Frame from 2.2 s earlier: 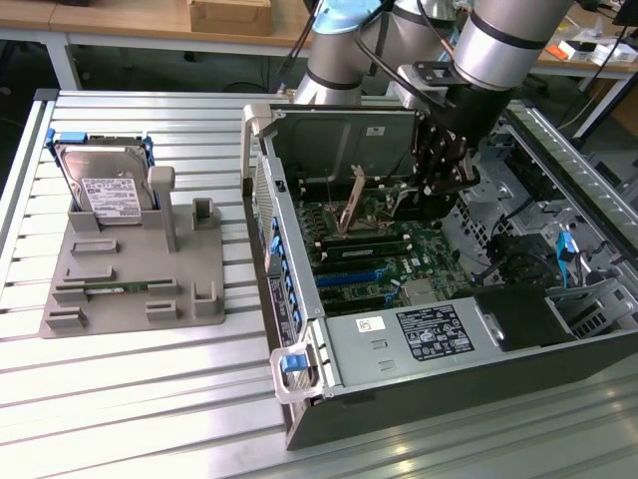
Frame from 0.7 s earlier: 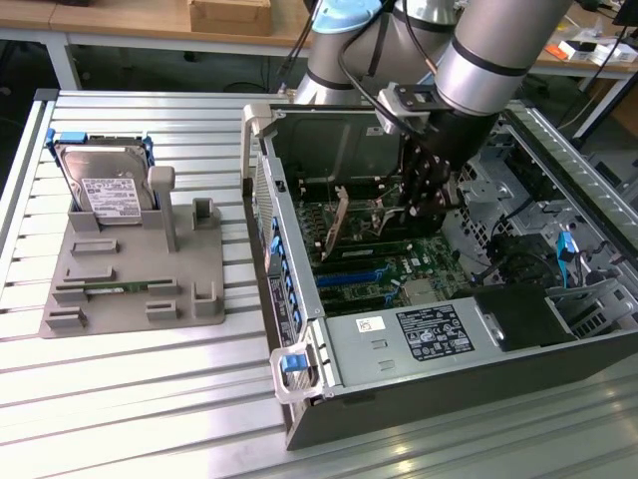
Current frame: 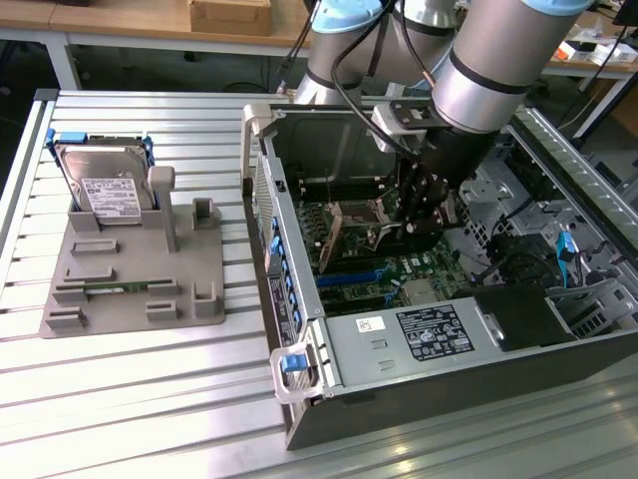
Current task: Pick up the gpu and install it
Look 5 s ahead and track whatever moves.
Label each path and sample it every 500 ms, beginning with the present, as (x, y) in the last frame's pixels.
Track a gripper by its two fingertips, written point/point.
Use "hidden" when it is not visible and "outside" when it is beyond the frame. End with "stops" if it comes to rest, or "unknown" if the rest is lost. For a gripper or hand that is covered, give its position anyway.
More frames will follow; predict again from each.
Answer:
graphics card with metal bracket: (381, 238) (380, 239) (374, 242) (363, 247) (360, 251) (357, 255) (356, 258) stops
gripper: (399, 226)/(403, 236) (399, 228)/(403, 238) (396, 230)/(400, 240) (379, 235)/(383, 246) (374, 241)/(378, 251) (369, 246)/(373, 256) (368, 247)/(372, 258) stops

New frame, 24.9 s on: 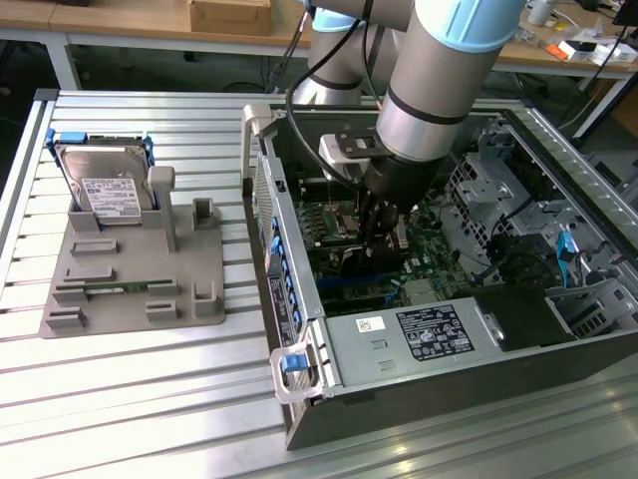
gripper: (363, 251)/(366, 261) (362, 252)/(366, 262) (362, 253)/(366, 262) (362, 253)/(365, 263) (362, 253)/(366, 263) (362, 253)/(365, 263) (361, 254)/(365, 264) (360, 249)/(367, 267) (367, 223)/(373, 237) (373, 222)/(373, 222) (375, 217)/(375, 217)

